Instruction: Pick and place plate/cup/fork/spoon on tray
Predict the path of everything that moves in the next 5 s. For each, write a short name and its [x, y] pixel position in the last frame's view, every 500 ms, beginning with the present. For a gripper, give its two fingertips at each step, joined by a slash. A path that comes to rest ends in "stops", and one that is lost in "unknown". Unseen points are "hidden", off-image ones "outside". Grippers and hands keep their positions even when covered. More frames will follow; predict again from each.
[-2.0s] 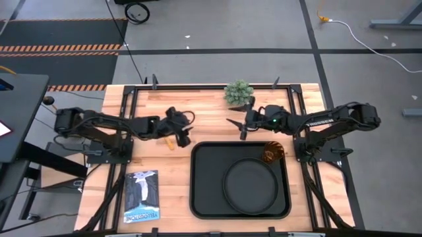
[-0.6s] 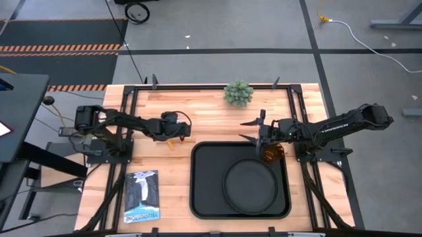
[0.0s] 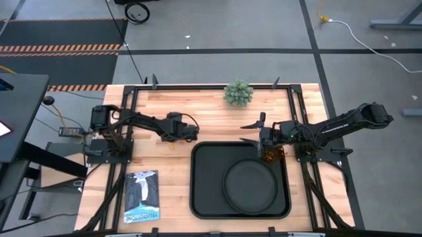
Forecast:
fork with red-orange handle: hidden hidden [177, 128] [177, 128] [177, 128] [195, 132] [207, 145] [215, 165] [217, 177] [219, 180] [220, 182]
robot's left gripper: [176, 124]/[183, 125] [176, 126]/[182, 126] [175, 128]/[181, 127] [178, 128]/[181, 127] [180, 129]/[181, 128] [194, 128]/[194, 128] [207, 147]/[207, 147] [218, 165]/[219, 165] [216, 177]/[217, 177] [220, 179]/[221, 179] [221, 180]/[221, 180]
robot's right gripper: [240, 138]/[241, 128] [240, 140]/[240, 130] [240, 144]/[240, 134] [241, 146]/[240, 136] [241, 148]/[240, 138] [242, 153]/[240, 143] [243, 155]/[241, 145] [246, 164]/[243, 155] [249, 170]/[245, 160] stops

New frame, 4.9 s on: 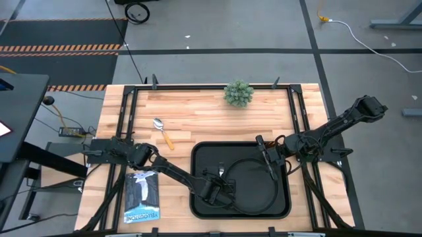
spoon with yellow-orange handle: [164, 134] [164, 134] [164, 134] [164, 134] [164, 134] [164, 134] [164, 134] [165, 133] [166, 133] [171, 133] [176, 135]
robot's left gripper: [221, 180]/[221, 180] [219, 180]/[224, 180] [208, 173]/[212, 173] [190, 155]/[190, 155] [171, 149]/[172, 149] [163, 141]/[170, 138] [162, 136]/[168, 133] [161, 136]/[167, 132] [165, 136]/[168, 135] [166, 137]/[168, 136] [174, 135]/[177, 135]

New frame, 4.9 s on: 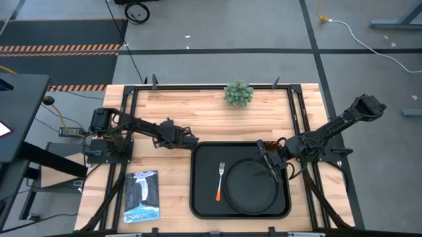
spoon with yellow-orange handle: [174, 134] [184, 139] [193, 151] [204, 168] [210, 177] [209, 180] stops
robot's left gripper: [173, 136]/[175, 135] [183, 138]/[185, 138] [194, 149]/[197, 149] [205, 167]/[207, 167] [213, 175]/[215, 175] [208, 178]/[210, 178] [208, 179]/[210, 179] [208, 180]/[212, 180] [207, 178]/[213, 179] [229, 163]/[232, 169] [237, 153]/[237, 160]
robot's right gripper: [252, 176]/[247, 167] [252, 176]/[247, 167] [252, 176]/[247, 167] [252, 176]/[247, 167] [252, 177]/[248, 168] [252, 177]/[248, 168] [252, 177]/[248, 168] [252, 177]/[248, 168] [253, 177]/[248, 168] [257, 166]/[252, 157] [258, 139]/[257, 128]

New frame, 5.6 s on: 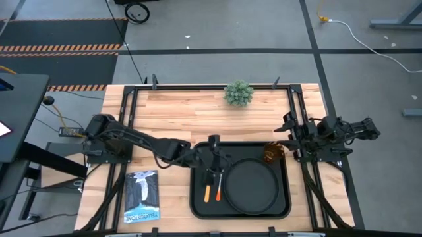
robot's left gripper: [233, 158]/[233, 165] [214, 152]/[214, 159] [190, 148]/[189, 156] [169, 150]/[168, 156] [156, 141]/[155, 147] [158, 138]/[158, 139] [159, 135]/[159, 136] [161, 136]/[161, 136] stops
robot's right gripper: [278, 141]/[275, 131] [274, 141]/[271, 131] [274, 141]/[271, 132] [271, 137]/[268, 129] [270, 131]/[268, 124] [269, 120]/[269, 117] [268, 121]/[268, 119] [267, 125]/[267, 124] [268, 129]/[268, 129] [265, 130]/[265, 130] [264, 129]/[264, 129]

